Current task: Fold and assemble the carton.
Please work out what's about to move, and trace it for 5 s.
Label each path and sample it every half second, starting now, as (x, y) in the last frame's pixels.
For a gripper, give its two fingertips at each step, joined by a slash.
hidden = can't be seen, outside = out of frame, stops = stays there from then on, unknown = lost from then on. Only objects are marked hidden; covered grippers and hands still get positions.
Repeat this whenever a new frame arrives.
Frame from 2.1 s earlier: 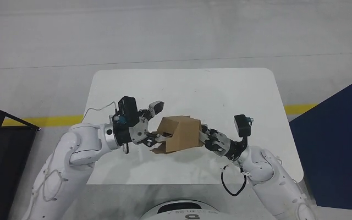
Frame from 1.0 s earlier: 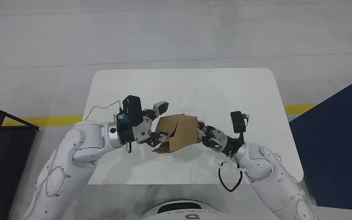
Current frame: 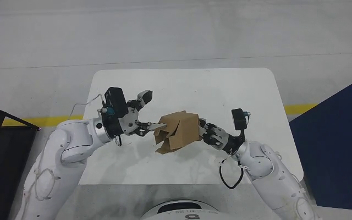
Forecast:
brown cardboard carton: (178, 131) (177, 127) (175, 123) (181, 129) (181, 131) (182, 129) (181, 127) (179, 129) (180, 130) (182, 131) (187, 130)
robot's left gripper: (151, 91)/(166, 131) (168, 95)/(180, 127) (157, 91)/(172, 127) (123, 82)/(145, 114) (152, 97)/(166, 134) (147, 96)/(162, 132) (148, 101)/(162, 140) (154, 99)/(169, 136) (137, 101)/(153, 135) (154, 107)/(168, 143) (147, 99)/(162, 140)
robot's right gripper: (191, 124)/(191, 124) (191, 125)/(191, 125) (191, 124)/(191, 124) (195, 122)/(195, 121) (193, 122)/(193, 122) (197, 119)/(197, 119) (193, 120)/(193, 119) (190, 122)/(190, 122) (191, 122)/(191, 122) (191, 124)/(191, 124) (199, 121)/(199, 121)

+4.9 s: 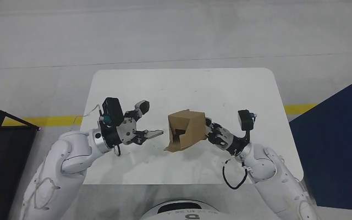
brown cardboard carton: (186, 130) (188, 130) (190, 129) (195, 128) (196, 128) (195, 129) (195, 131) (195, 128) (205, 118) (206, 115) (204, 114)
robot's left gripper: (148, 102)/(163, 139) (168, 95)/(181, 143) (179, 97)/(192, 139) (132, 76)/(155, 115) (156, 114)/(169, 157) (170, 111)/(182, 144) (171, 111)/(183, 148) (170, 115)/(182, 154) (119, 94)/(146, 124) (141, 108)/(158, 148) (170, 114)/(172, 157)
robot's right gripper: (197, 123)/(197, 122) (198, 123)/(198, 123) (200, 124)/(200, 124) (205, 123)/(205, 122) (207, 122)/(207, 122) (205, 125)/(205, 125) (204, 125)/(204, 125) (204, 124)/(205, 124) (217, 115)/(217, 115) (221, 111)/(222, 111) (218, 113)/(218, 113)

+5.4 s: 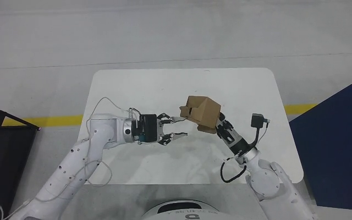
brown cardboard carton: (202, 113) (201, 113) (199, 113) (199, 113) (198, 111) (198, 110) stops
robot's left gripper: (186, 114)/(187, 144) (183, 111)/(184, 141) (179, 112)/(182, 138) (182, 109)/(184, 133) (184, 117)/(185, 131) (183, 120)/(184, 132) (179, 111)/(181, 125) (178, 108)/(181, 126) (173, 95)/(180, 139) (180, 101)/(185, 138) (185, 106)/(188, 137)
robot's right gripper: (211, 114)/(211, 114) (210, 113)/(210, 113) (209, 113)/(209, 113) (207, 113)/(207, 113) (207, 110)/(207, 110) (207, 109)/(207, 109) (207, 108)/(207, 108) stops

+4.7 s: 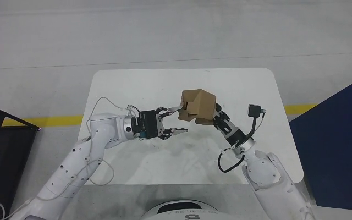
brown cardboard carton: (198, 106) (196, 109) (193, 108) (192, 110) (192, 110) (190, 110) (187, 115) (184, 120) (185, 124) stops
robot's left gripper: (183, 105)/(187, 137) (187, 109)/(190, 132) (184, 112)/(186, 125) (171, 98)/(178, 130) (164, 93)/(177, 136) (160, 82)/(178, 121) (155, 87)/(166, 124) (156, 88)/(168, 125) (160, 92)/(174, 130) (164, 96)/(177, 135) (158, 94)/(170, 134)
robot's right gripper: (207, 105)/(208, 105) (206, 106)/(206, 106) (204, 107)/(204, 107) (204, 108)/(204, 108) (201, 109)/(201, 109) (200, 111)/(200, 111) (196, 117)/(196, 116) (194, 118)/(194, 118) (195, 119)/(195, 119) (196, 120)/(196, 120) (197, 120)/(197, 120)

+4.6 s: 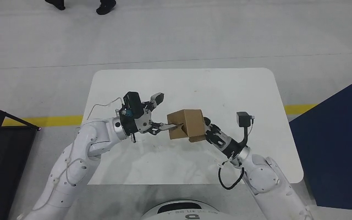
brown cardboard carton: (186, 125) (187, 125) (187, 125) (193, 122) (203, 117) (195, 116) (188, 115) (187, 115) (187, 115) (189, 121) (191, 127)
robot's left gripper: (162, 93)/(176, 131) (160, 97)/(169, 139) (170, 97)/(181, 135) (148, 94)/(162, 130) (121, 98)/(137, 125) (121, 98)/(137, 125) (121, 98)/(137, 125) (121, 98)/(137, 125) (121, 98)/(137, 125) (133, 101)/(149, 132) (165, 110)/(172, 148)
robot's right gripper: (196, 121)/(196, 120) (197, 119)/(197, 119) (196, 120)/(196, 120) (198, 119)/(198, 119) (208, 113)/(208, 113) (196, 121)/(205, 105) (182, 110)/(206, 94) (190, 109)/(202, 103) (188, 103)/(194, 101) (204, 112)/(204, 112) (202, 118)/(202, 118)

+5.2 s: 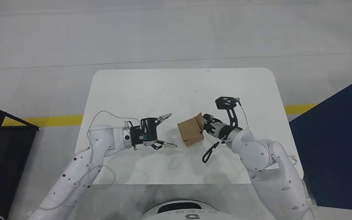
brown cardboard carton: (192, 130) (186, 134) (187, 134) (183, 129) (181, 128) (183, 128) (188, 125) (196, 116) (196, 116) (189, 120) (186, 122)
robot's left gripper: (170, 112)/(175, 150) (174, 111)/(178, 147) (177, 122)/(178, 139) (169, 112)/(173, 123) (163, 102)/(178, 123) (160, 105)/(178, 119) (164, 102)/(175, 109) (145, 102)/(163, 116) (150, 105)/(169, 116) (158, 116)/(178, 124) (164, 117)/(181, 124)
robot's right gripper: (200, 119)/(200, 119) (192, 123)/(192, 123) (195, 122)/(195, 122) (192, 125)/(192, 125) (192, 128)/(192, 128) (194, 129)/(194, 129) (196, 127)/(196, 127) (209, 115)/(209, 115) (206, 117)/(206, 117) (201, 121)/(201, 121) (193, 122)/(197, 124)

